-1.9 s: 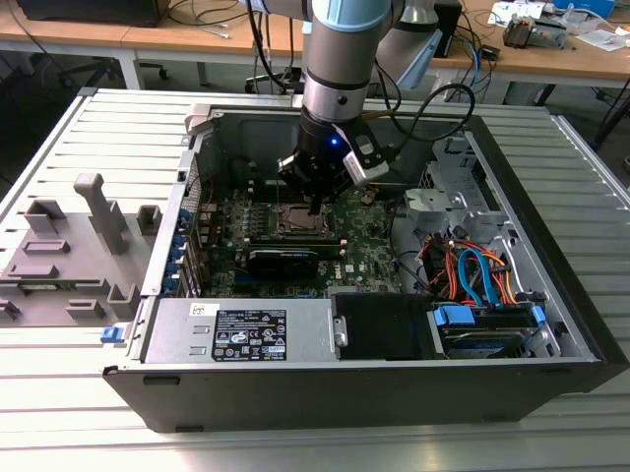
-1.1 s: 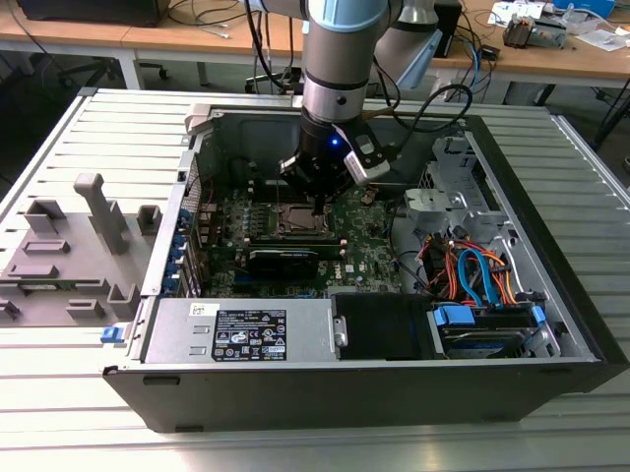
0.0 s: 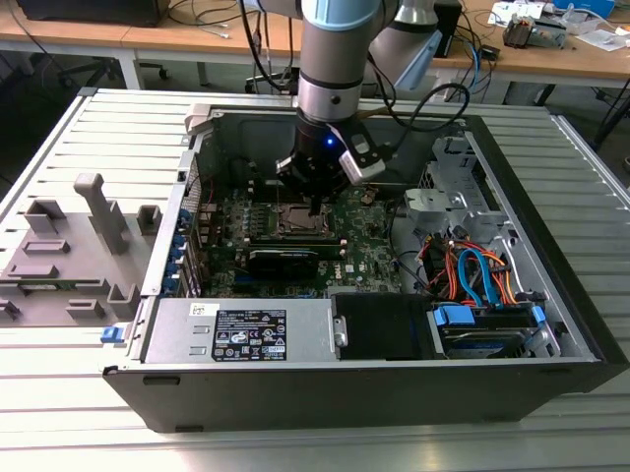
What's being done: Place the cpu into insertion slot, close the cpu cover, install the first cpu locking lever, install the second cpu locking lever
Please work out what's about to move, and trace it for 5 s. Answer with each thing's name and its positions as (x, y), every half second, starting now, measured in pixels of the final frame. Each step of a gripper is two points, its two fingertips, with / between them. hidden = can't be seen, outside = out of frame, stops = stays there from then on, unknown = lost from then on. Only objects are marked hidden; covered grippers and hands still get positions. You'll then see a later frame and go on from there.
gripper: (314, 213)/(314, 213) (310, 213)/(310, 213) (307, 213)/(306, 213) (302, 214)/(302, 214) (293, 214)/(293, 214) (284, 213)/(284, 213) (282, 213)/(281, 213) (282, 213)/(281, 213) (281, 212)/(281, 212) (278, 212)/(278, 212) (276, 211)/(275, 211)

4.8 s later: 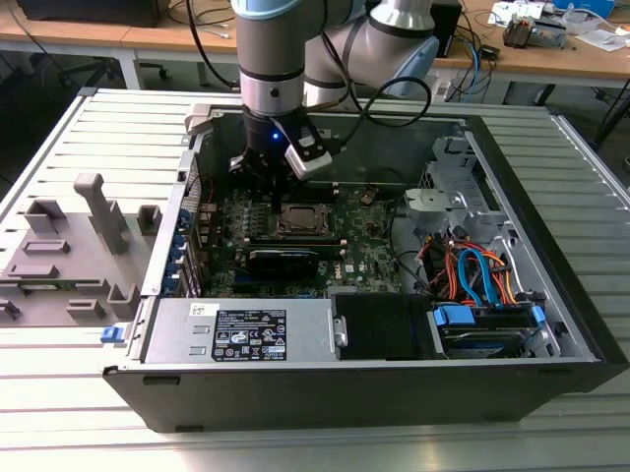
gripper: (276, 211)/(276, 211) (274, 211)/(274, 211) (272, 210)/(272, 210) (271, 210)/(271, 210) (271, 210)/(271, 210) (267, 210)/(267, 210) (267, 207)/(267, 207) (267, 203)/(267, 203) (267, 199)/(267, 199) stops

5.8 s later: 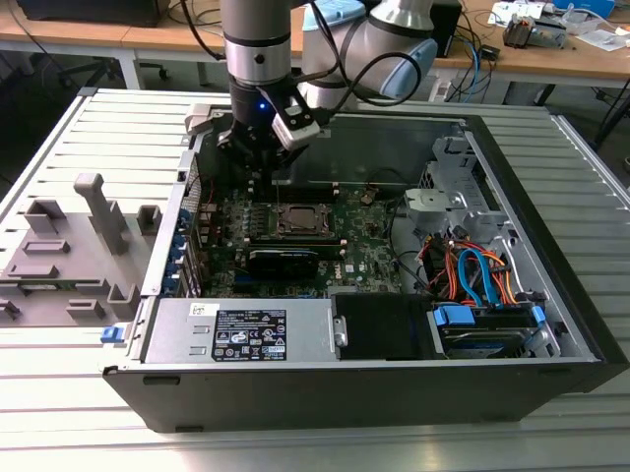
thin metal cpu locking lever: (278, 194) (278, 194) (278, 194) (278, 194) (278, 194) (278, 193) (280, 193) (284, 193) (289, 194) (294, 195) (296, 196)
gripper: (267, 190)/(267, 190) (268, 186)/(267, 186) (268, 182)/(267, 182) (268, 177)/(268, 177) (270, 176)/(270, 176) (273, 176)/(272, 176) (276, 177)/(275, 177) (278, 178)/(278, 178) (280, 178)/(280, 178) stops

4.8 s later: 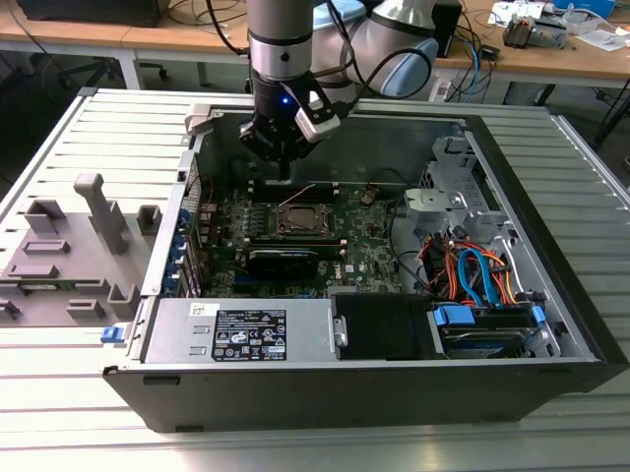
gripper: (284, 178)/(284, 178) (284, 178)/(284, 178) (286, 178)/(286, 178) (286, 179)/(286, 179) (286, 182)/(286, 182) (287, 186)/(286, 186) (287, 189)/(286, 189) (287, 191)/(286, 191) (287, 194)/(286, 194) stops

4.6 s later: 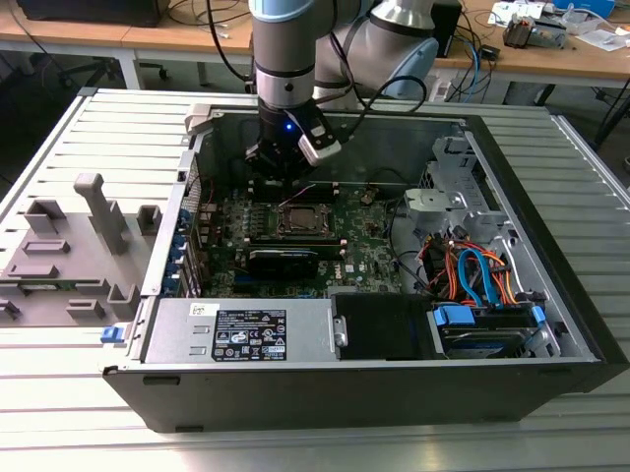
gripper: (287, 196)/(287, 196) (290, 197)/(290, 197) (297, 198)/(296, 198) (303, 199)/(302, 199) (308, 200)/(308, 200) (310, 201)/(310, 201) stops

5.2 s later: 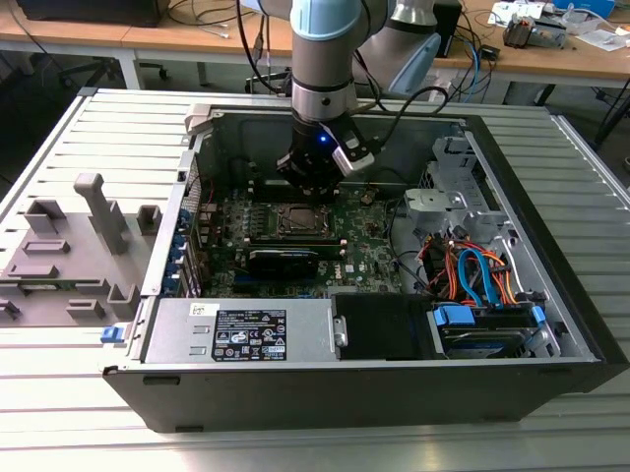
gripper: (314, 204)/(314, 204) (316, 205)/(316, 205) (317, 205)/(316, 205) (317, 202)/(317, 202) (318, 199)/(317, 199) (318, 202)/(317, 202) (318, 207)/(318, 207) (318, 212)/(318, 212) stops

